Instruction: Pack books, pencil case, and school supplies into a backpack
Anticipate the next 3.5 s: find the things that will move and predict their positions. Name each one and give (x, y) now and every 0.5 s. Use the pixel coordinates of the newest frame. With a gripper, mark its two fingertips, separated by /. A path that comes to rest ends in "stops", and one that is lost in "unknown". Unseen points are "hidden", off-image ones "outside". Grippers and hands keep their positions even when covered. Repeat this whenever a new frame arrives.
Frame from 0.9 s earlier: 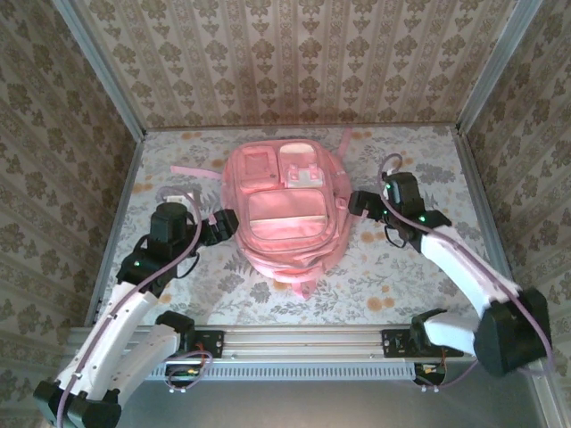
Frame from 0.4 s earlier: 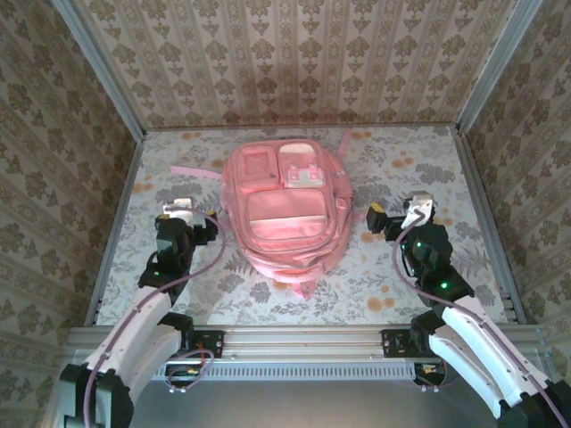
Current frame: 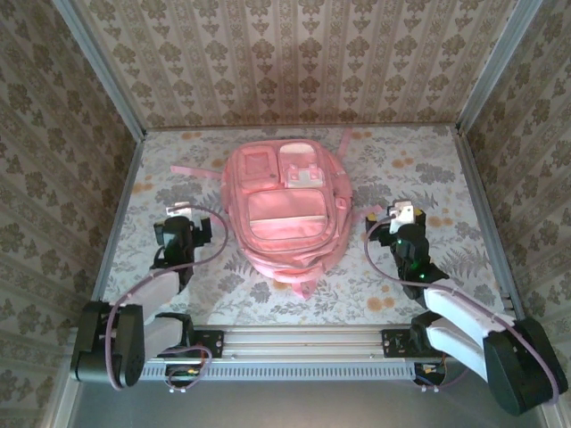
robot's left gripper: (153, 227)/(186, 223) (158, 219)/(189, 216) (155, 208)/(186, 204) (165, 207)/(196, 207) stops
robot's right gripper: (376, 213)/(410, 209) (392, 205)/(426, 207) (388, 198)/(420, 199) (380, 197)/(410, 195) stops

